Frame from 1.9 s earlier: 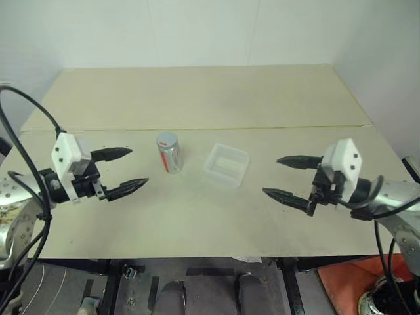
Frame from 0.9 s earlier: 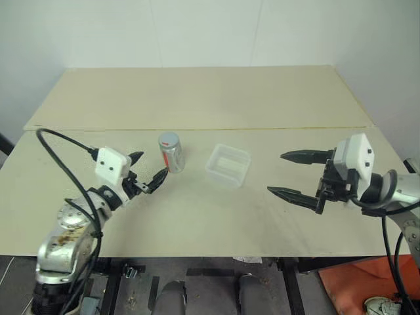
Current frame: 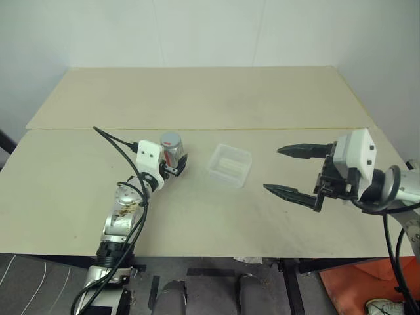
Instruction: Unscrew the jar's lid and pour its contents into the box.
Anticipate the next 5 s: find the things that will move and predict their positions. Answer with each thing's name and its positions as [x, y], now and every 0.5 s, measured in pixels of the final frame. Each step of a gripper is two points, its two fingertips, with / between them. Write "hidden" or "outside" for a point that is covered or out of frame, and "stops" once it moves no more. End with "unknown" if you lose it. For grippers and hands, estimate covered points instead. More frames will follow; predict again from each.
silver jar with red label: [173, 154] [175, 149] [195, 148] [204, 149] [205, 152] [207, 172] [204, 160] [203, 155] [205, 157] [205, 155] [201, 153]
gray lid with red arrow: [169, 140] [173, 134] [193, 130] [203, 131] [204, 134] [209, 156] [204, 143] [202, 138] [205, 139] [204, 137] [199, 134]
left gripper: [164, 144]/[188, 154] [168, 141]/[186, 148] [197, 141]/[205, 155] [209, 142]/[215, 158] [211, 143]/[216, 162] [213, 161]/[215, 186] [210, 151]/[213, 171] [209, 147]/[214, 166] [211, 148]/[216, 167] [212, 147]/[215, 166] [208, 144]/[211, 164]
right gripper: [276, 151]/[263, 185] [268, 148]/[254, 183] [226, 121]/[211, 154] [208, 113]/[191, 142] [199, 121]/[189, 144] [194, 144]/[205, 173] [221, 122]/[218, 156] [220, 120]/[208, 154] [211, 121]/[197, 152] [214, 121]/[199, 151] [230, 125]/[217, 154]

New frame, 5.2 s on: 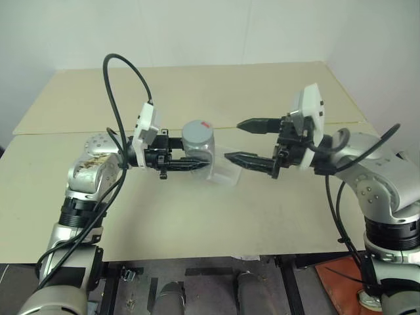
silver jar with red label: [199, 152] [203, 150] [204, 150] [202, 151] [201, 152] [200, 153] [200, 152] [201, 152] [200, 153] [197, 156] [193, 145]
gray lid with red arrow: [198, 133] [202, 130] [203, 131] [201, 133] [199, 134] [199, 134] [199, 134] [200, 134] [206, 125] [234, 101] [254, 142]
left gripper: [206, 143]/[210, 163] [210, 142]/[213, 161] [211, 142]/[215, 162] [209, 143]/[212, 163] [208, 144]/[211, 164] [208, 144]/[211, 164] [207, 144]/[211, 163] [209, 144]/[212, 163] [207, 145]/[211, 164] [204, 148]/[207, 167] [199, 137]/[204, 154]
right gripper: [236, 126]/[224, 155] [202, 112]/[187, 146] [196, 114]/[180, 143] [208, 112]/[193, 141] [225, 109]/[208, 136] [234, 112]/[218, 140] [226, 117]/[210, 148] [200, 117]/[185, 147] [204, 113]/[191, 135] [233, 92]/[220, 109] [259, 134]/[246, 146]

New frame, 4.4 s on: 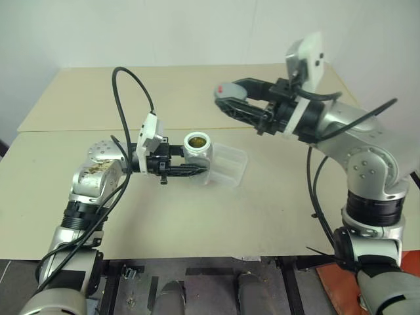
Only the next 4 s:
silver jar with red label: [198, 158] [194, 147] [190, 136] [200, 114] [201, 108] [186, 111] [171, 114] [167, 144] [170, 152]
gray lid with red arrow: [230, 93] [250, 134] [270, 175] [275, 175] [276, 176] [274, 176] stops
left gripper: [205, 150]/[208, 169] [200, 139]/[205, 157] [196, 129]/[202, 144] [199, 110]/[204, 102] [200, 104]/[210, 101] [182, 107]/[196, 109] [164, 110]/[182, 116] [160, 137]/[177, 143] [157, 149]/[180, 161]
right gripper: [228, 83]/[215, 101] [254, 125]/[241, 139] [279, 167]/[266, 177] [274, 154]/[255, 171] [274, 144]/[254, 164] [275, 140]/[255, 162] stops

